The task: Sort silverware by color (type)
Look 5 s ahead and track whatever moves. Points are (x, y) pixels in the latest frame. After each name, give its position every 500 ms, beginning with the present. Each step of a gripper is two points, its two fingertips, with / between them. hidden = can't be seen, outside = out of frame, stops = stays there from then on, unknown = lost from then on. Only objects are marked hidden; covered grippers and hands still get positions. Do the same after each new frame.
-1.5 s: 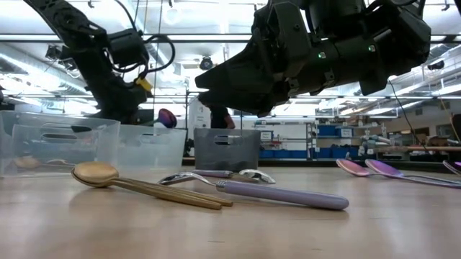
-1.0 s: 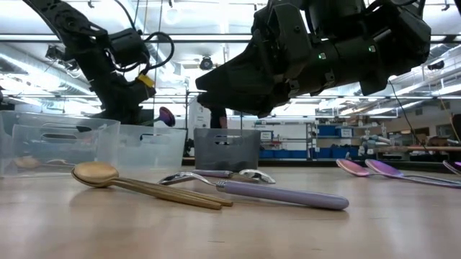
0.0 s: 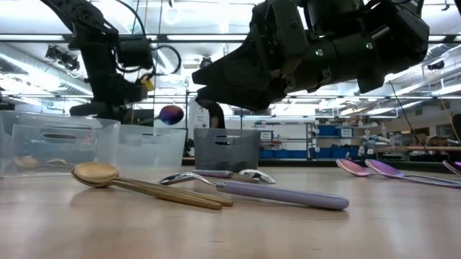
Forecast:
iridescent spoon: (146, 122) (149, 142) (153, 162) stops
robot's left gripper: (121, 142)/(121, 142) (119, 153)/(117, 154) (135, 130)/(130, 136) (159, 102)/(156, 111) (167, 100)/(161, 107) (162, 132)/(152, 140) (147, 154)/(128, 160) (132, 160)/(110, 163) (128, 161)/(105, 163) (133, 158)/(109, 157) (158, 152)/(134, 150)
robot's right gripper: (194, 79)/(198, 94) (196, 85)/(200, 99) (197, 88)/(200, 102) (197, 89)/(200, 102) (199, 99)/(203, 109) (204, 110)/(209, 118) (209, 121)/(216, 125) (209, 120)/(215, 125) (208, 120)/(215, 125) (209, 120)/(215, 125) (213, 125)/(220, 128)

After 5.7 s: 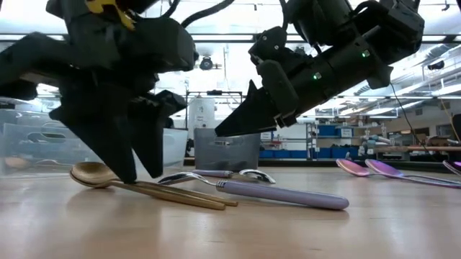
gold spoon: (144, 184) (146, 183) (144, 182) (139, 143) (137, 108) (128, 91) (112, 78) (102, 62) (112, 51) (104, 74) (95, 98)
gold spoon: (139, 189) (134, 189) (127, 188) (114, 185) stops
robot's left gripper: (159, 178)/(133, 184) (150, 188)/(124, 196) (123, 195)/(120, 196) (120, 154)/(117, 154) (125, 115)/(123, 116) (137, 90)/(136, 90) (108, 82)/(107, 82) (102, 66)/(101, 67) (110, 57)/(108, 57) (96, 90)/(94, 90) (94, 98)/(93, 98)
robot's right gripper: (217, 132)/(225, 134) (216, 129)/(223, 132) (215, 128)/(223, 131) (215, 128)/(223, 131) (216, 129)/(223, 131) (216, 129)/(223, 132) (216, 129)/(223, 131) (214, 126)/(222, 129) (213, 123)/(220, 127) stops

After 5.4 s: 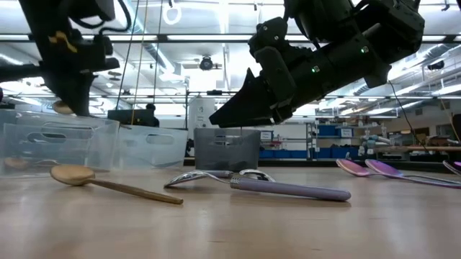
gold spoon: (89, 117) (80, 113) (71, 110) (65, 114) (63, 129) (56, 162) stops
robot's left gripper: (85, 118)/(83, 118) (86, 112)/(84, 112) (71, 107)/(70, 108) (63, 117)/(61, 117) (62, 131)/(55, 133) (88, 118)/(72, 124) (142, 84)/(134, 91) (160, 60)/(152, 59) (171, 53)/(163, 49) (156, 124)/(142, 124) (134, 154)/(117, 157)

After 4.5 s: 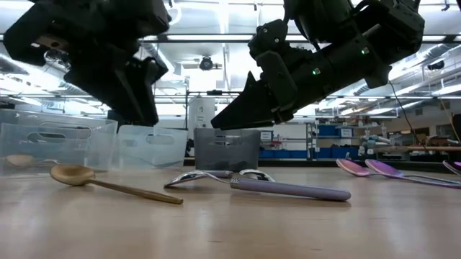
gold spoon: (111, 185) (111, 185) (111, 185) (113, 185) (116, 185) (114, 169) (108, 142) (101, 115) (96, 106) (90, 101) (84, 96)
robot's left gripper: (156, 124)/(142, 124) (134, 154)/(117, 157) (112, 159)/(91, 161) (94, 160)/(69, 161) (116, 183)/(90, 189) (92, 203)/(90, 203) (82, 167)/(80, 167) (89, 124)/(87, 125) (94, 82)/(93, 82) (85, 83)/(84, 83) (73, 99)/(72, 99)

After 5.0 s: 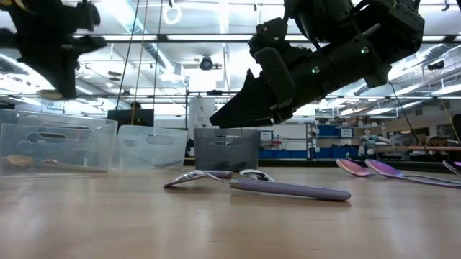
gold spoon: (84, 96) (74, 97) (66, 100) (60, 110) (56, 133) (53, 162) stops
robot's left gripper: (73, 99)/(72, 99) (61, 99)/(60, 99) (56, 103)/(55, 103) (52, 113)/(51, 113) (47, 126)/(44, 126) (67, 121)/(54, 123) (146, 83)/(141, 84) (165, 60)/(161, 56) (181, 71)/(178, 69) (188, 76)/(185, 72) (164, 69)/(158, 58)
robot's right gripper: (212, 121)/(219, 125) (213, 123)/(220, 127) (213, 123)/(220, 126) (212, 121)/(219, 125) (212, 121)/(219, 125) (212, 121)/(219, 125) (220, 131)/(227, 133) (268, 129)/(272, 128) (343, 162)/(344, 158) (374, 151)/(370, 147) (376, 164)/(370, 164)

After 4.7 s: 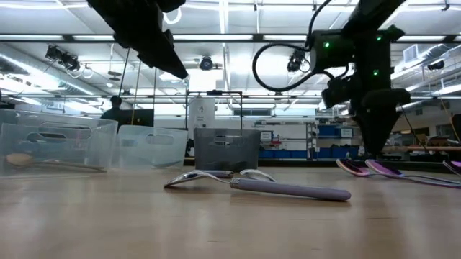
iridescent spoon: (413, 176) (413, 178) (413, 166) (404, 161) (394, 156) (353, 137) (291, 110) (249, 89) (235, 79) (221, 68) (217, 67)
robot's left gripper: (186, 76)/(183, 71) (138, 62)/(126, 48) (111, 57)/(92, 41) (113, 69)/(96, 56) (125, 71)/(113, 60) (138, 57)/(130, 51) (156, 66)/(153, 58) (164, 78)/(165, 71) (181, 76)/(188, 70) (207, 86)/(216, 81) (220, 91)/(224, 88)
robot's right gripper: (376, 154)/(370, 153) (379, 171)/(373, 173) (372, 175)/(370, 175) (369, 167)/(369, 167) (349, 149)/(349, 149) (308, 127)/(308, 127) (260, 83)/(260, 83) (243, 53)/(244, 53) (243, 36)/(243, 36) (245, 29)/(245, 29) (244, 24)/(244, 24)

